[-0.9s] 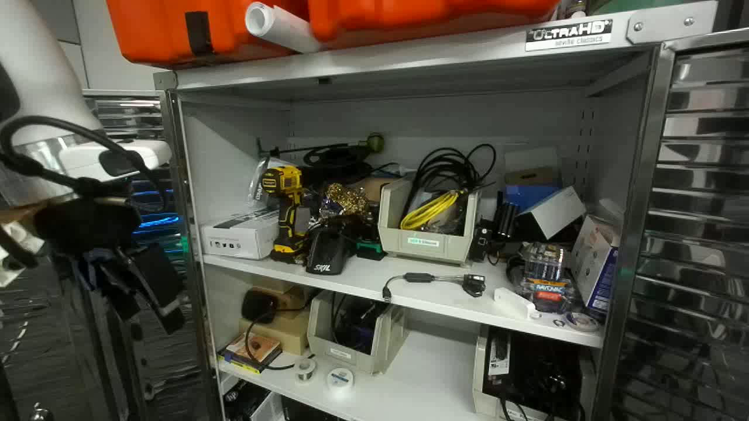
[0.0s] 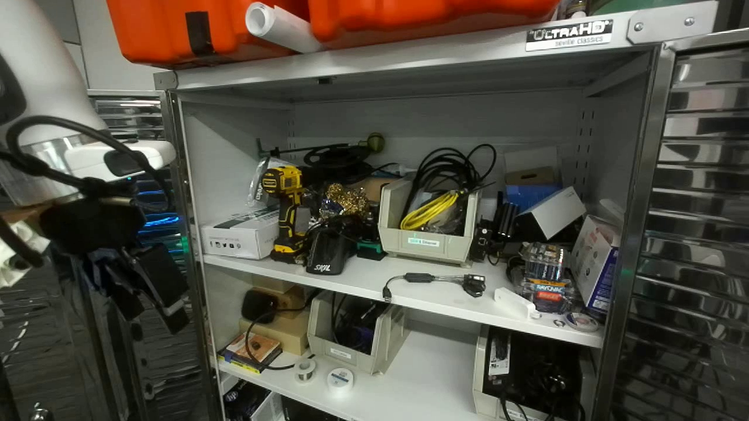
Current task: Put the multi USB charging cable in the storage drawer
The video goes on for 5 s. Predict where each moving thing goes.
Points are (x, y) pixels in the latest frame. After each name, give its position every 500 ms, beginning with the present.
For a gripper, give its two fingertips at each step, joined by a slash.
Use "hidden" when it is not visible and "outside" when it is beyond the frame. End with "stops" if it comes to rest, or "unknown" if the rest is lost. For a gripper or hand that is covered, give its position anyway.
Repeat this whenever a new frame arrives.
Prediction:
black multi USB charging cable: (438, 283) (438, 283) (438, 283) (438, 283) (438, 283) (438, 283) (438, 283) (434, 284) (427, 286) (420, 288) (412, 250)
gripper: (179, 328)/(137, 316) (257, 315)/(216, 300) (348, 313)/(311, 291) (401, 289)/(371, 265) (427, 280)/(401, 257) (428, 279)/(404, 256) (425, 291)/(403, 267) (416, 291)/(402, 277) (412, 287)/(401, 279) (400, 291)/(388, 284) (386, 250)/(375, 247)

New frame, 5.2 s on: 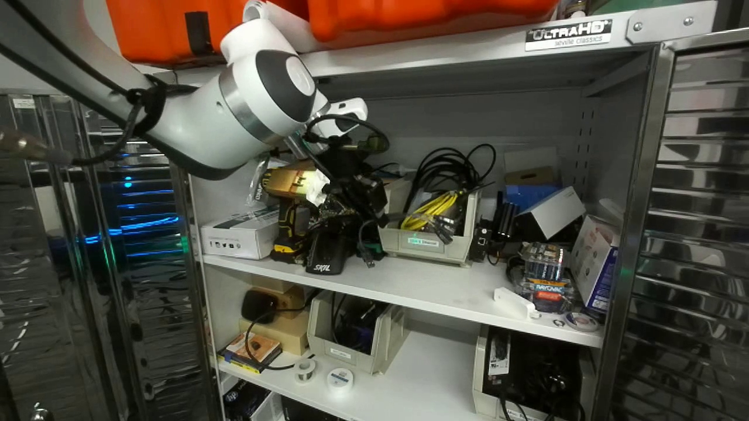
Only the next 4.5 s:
black multi USB charging cable: (408, 227) (430, 180) (432, 184) (432, 191) (430, 194) (428, 197) stops
gripper: (384, 225)/(373, 223) (407, 179)/(396, 177) (431, 179)/(420, 176) (424, 196)/(413, 193) (421, 167)/(410, 167) (427, 182)/(407, 183) (419, 178)/(390, 180) (386, 207)/(355, 205) (334, 311)/(301, 296) (249, 354)/(212, 324)

